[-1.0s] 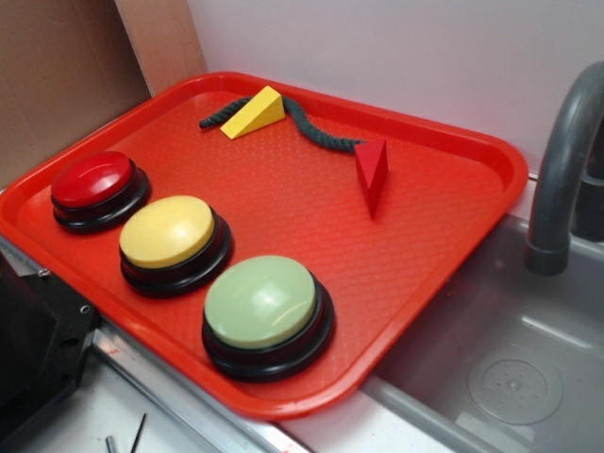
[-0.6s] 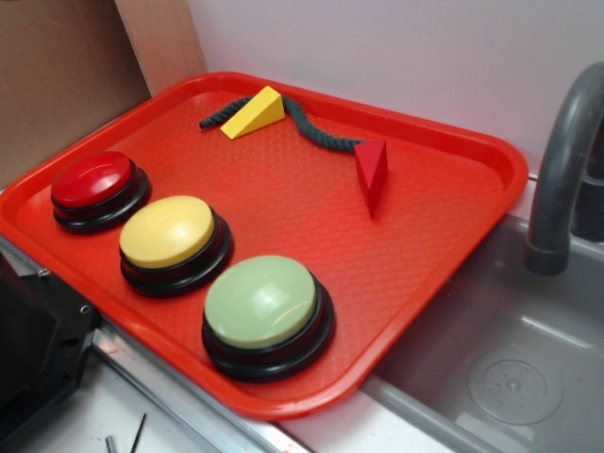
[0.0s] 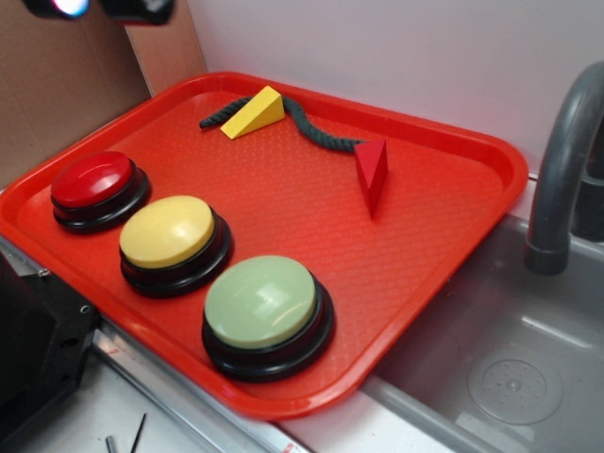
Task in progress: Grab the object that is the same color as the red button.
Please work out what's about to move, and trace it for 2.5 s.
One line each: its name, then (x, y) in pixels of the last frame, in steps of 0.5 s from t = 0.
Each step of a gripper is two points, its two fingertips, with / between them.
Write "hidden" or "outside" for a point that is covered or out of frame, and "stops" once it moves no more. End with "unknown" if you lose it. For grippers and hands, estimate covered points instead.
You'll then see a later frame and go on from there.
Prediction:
red wedge block: (372, 172) (372, 172) (372, 172) (376, 171) (375, 171) (361, 126)
robot's right gripper: (78, 16)/(146, 19) (226, 85)/(309, 71) (322, 152)/(402, 134) (356, 178)/(430, 165) (360, 177)/(408, 168) (353, 142)/(398, 140)

